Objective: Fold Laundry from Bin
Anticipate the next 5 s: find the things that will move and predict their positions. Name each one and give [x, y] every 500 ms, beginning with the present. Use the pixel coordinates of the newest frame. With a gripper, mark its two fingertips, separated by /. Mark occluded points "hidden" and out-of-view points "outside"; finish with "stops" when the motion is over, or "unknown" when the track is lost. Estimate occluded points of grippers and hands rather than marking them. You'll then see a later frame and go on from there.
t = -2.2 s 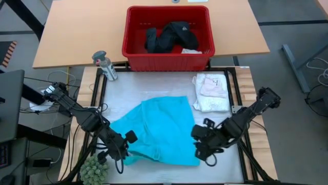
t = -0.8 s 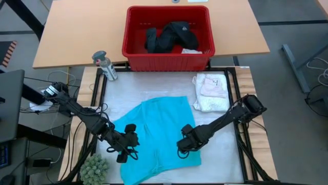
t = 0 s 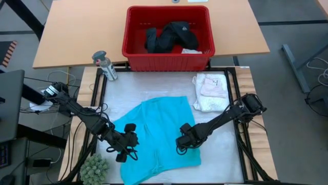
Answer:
turquoise shorts: [157, 138] [157, 139] [159, 139] [163, 137] stops
robot's left gripper: [139, 145]/[137, 151] [138, 144]/[137, 151] [139, 142]/[137, 148] [137, 132]/[138, 138] [122, 130]/[126, 131] [121, 143]/[126, 143] [124, 142]/[129, 142] [126, 144]/[130, 143] [125, 148]/[129, 147] [125, 146]/[129, 145] [132, 146]/[132, 146]
robot's right gripper: [185, 142]/[191, 139] [187, 142]/[188, 141] [199, 137]/[199, 137] [202, 136]/[202, 136] [203, 137]/[204, 137] [203, 137]/[204, 137] stops

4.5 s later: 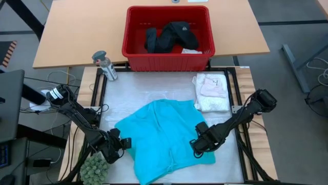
turquoise shorts: [164, 138] [164, 139] [166, 138] [170, 138] [172, 139] [173, 140] [174, 140] [174, 140] [174, 139] [174, 137] [174, 135]
robot's left gripper: [125, 146]/[129, 145] [132, 146]/[132, 146] [124, 138]/[124, 138] [123, 140]/[123, 140] [129, 141]/[130, 141] [132, 144]/[133, 145] [147, 163]/[147, 163] [157, 168]/[157, 168] [157, 167]/[157, 167] [154, 160]/[154, 160] [156, 154]/[156, 154]
robot's right gripper: [203, 140]/[203, 139] [203, 140]/[203, 139] [208, 139]/[209, 139] [220, 140]/[222, 139] [221, 139]/[227, 137] [209, 128]/[214, 125] [173, 115]/[175, 112] [161, 123]/[161, 121] [170, 116]/[170, 116] [176, 104]/[176, 104] [172, 97]/[172, 95]

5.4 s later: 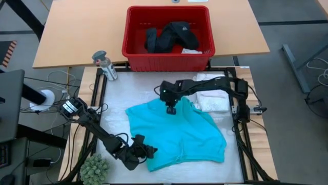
robot's left gripper: [158, 149]/[158, 149] [158, 152]/[158, 152] [159, 161]/[159, 161] stops
robot's right gripper: [166, 104]/[166, 104] [166, 105]/[166, 105] [170, 94]/[170, 94] [167, 94]/[167, 93] [164, 107]/[164, 106] [163, 95]/[163, 94] [156, 101]/[155, 99] [152, 105]/[151, 100] [153, 107]/[152, 103] [151, 106]/[151, 105] [150, 103]/[149, 99]

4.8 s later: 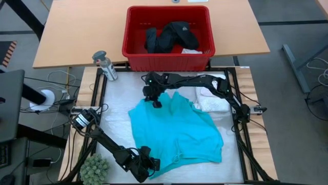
robot's right gripper: [145, 102]/[145, 101] [159, 99]/[158, 94] [165, 97]/[165, 94] [168, 90]/[168, 90] [165, 87]/[165, 85] [156, 111]/[155, 110] [151, 116]/[151, 116] [148, 116]/[148, 115] [145, 111]/[145, 110] [137, 116]/[137, 116] [135, 115]/[135, 115]

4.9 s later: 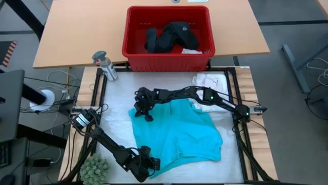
turquoise shorts: [173, 132] [173, 132] [173, 131] [173, 131] [173, 131] [173, 131] [172, 131] [167, 128] [161, 126] stops
robot's left gripper: [157, 161]/[157, 161] [157, 161]/[157, 161] [157, 157]/[159, 158] [155, 158]/[158, 163] [151, 166]/[151, 166] [151, 171]/[151, 171] [149, 168]/[149, 168] [134, 159]/[134, 159] [113, 143]/[113, 143] [144, 141]/[144, 141] [144, 142]/[144, 142]
robot's right gripper: [135, 117]/[135, 116] [134, 110]/[133, 110] [135, 104]/[135, 104] [172, 98]/[172, 97] [221, 91]/[221, 90] [224, 91]/[224, 91] [216, 96]/[216, 95] [218, 97]/[218, 97] [204, 104]/[204, 104] [194, 114]/[193, 109] [194, 115]/[192, 108]

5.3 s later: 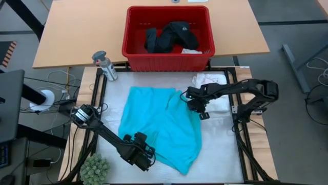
robot's right gripper: [195, 112]/[194, 110] [206, 112]/[205, 110] [214, 116]/[213, 113] [212, 114]/[211, 109] [199, 107]/[202, 103] [203, 114]/[207, 111] [201, 118]/[206, 115] [201, 116]/[201, 116] [206, 119]/[206, 119] [221, 117]/[221, 117] [222, 119]/[227, 116]

